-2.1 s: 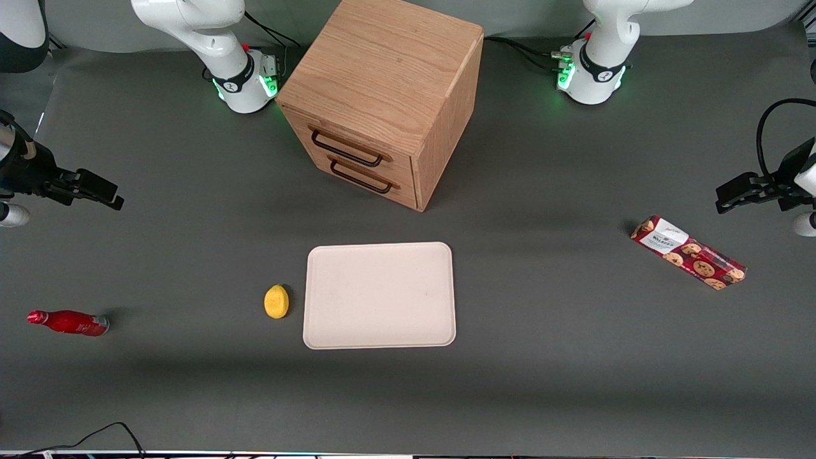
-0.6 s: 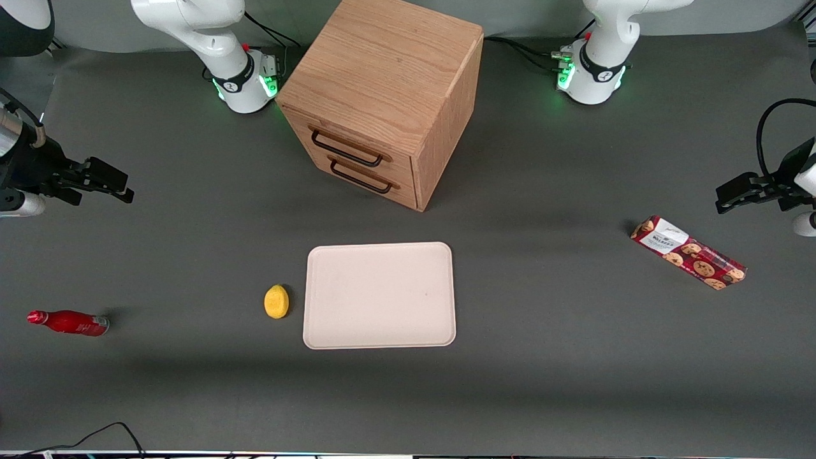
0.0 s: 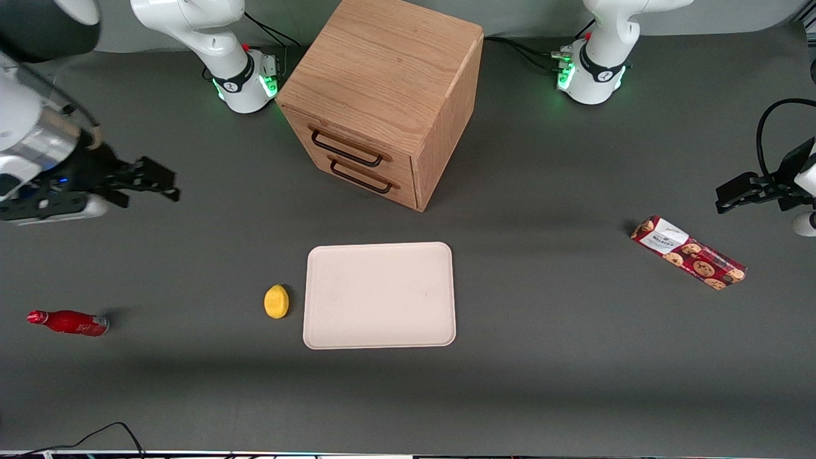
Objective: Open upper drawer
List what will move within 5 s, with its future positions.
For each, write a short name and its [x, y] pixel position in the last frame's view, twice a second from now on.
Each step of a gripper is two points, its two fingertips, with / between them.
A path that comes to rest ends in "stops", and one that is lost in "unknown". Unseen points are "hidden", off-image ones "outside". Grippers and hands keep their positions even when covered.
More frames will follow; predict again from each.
gripper: [130, 203]/[177, 198] [219, 176]/[266, 159] [292, 152]/[333, 127] [314, 155]/[349, 124] [313, 174]/[341, 143] [314, 175]/[338, 144] [319, 175]/[340, 143] [323, 175]/[343, 143] [327, 176]/[347, 145] stops

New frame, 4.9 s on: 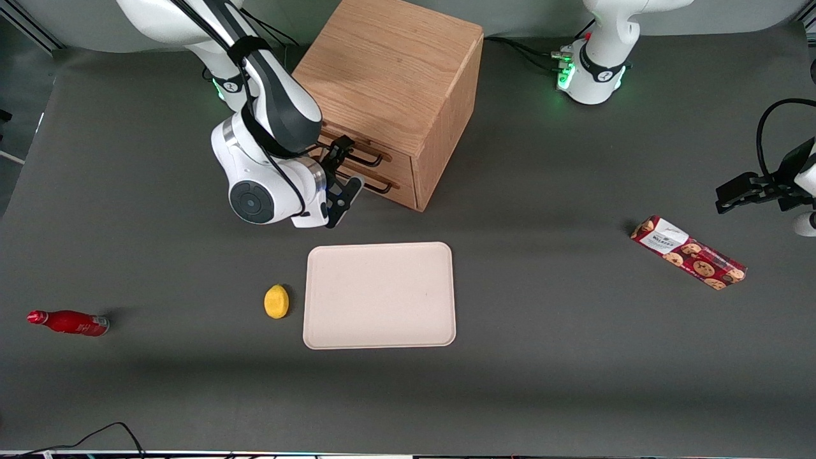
wooden upper drawer with black handle: [376, 103] [376, 104] [374, 110] [366, 122] [358, 136] [350, 150] [343, 162] [336, 174] [331, 184] [327, 190] [325, 193]
gripper: [332, 179]/[350, 149] [333, 180]/[351, 150] [334, 188]/[352, 157] [328, 205]/[345, 173] [320, 222]/[336, 191] [310, 239]/[327, 207] [299, 254]/[316, 223] [287, 266]/[304, 234] [276, 279]/[293, 248] [276, 285]/[293, 253] [277, 290]/[294, 258]

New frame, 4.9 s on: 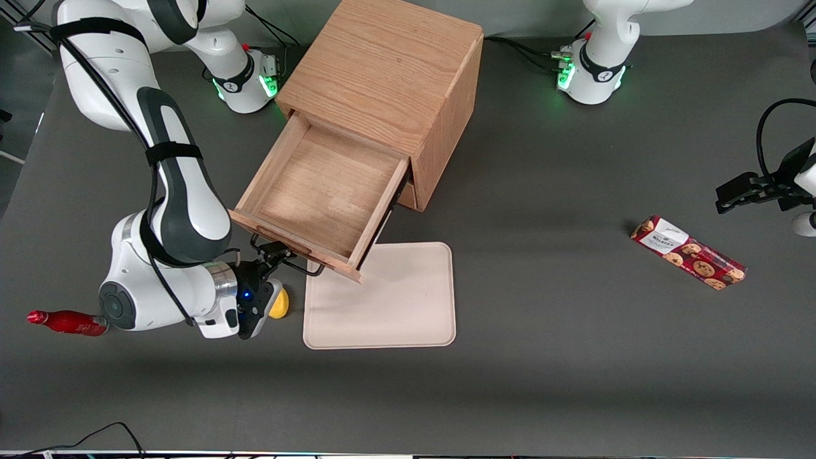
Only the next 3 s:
gripper: [277, 289]/[294, 256] [278, 292]/[294, 260] [276, 295]/[292, 262] [272, 298]/[288, 263] [234, 281]/[257, 245] [159, 218]/[202, 201] [126, 172]/[170, 162]

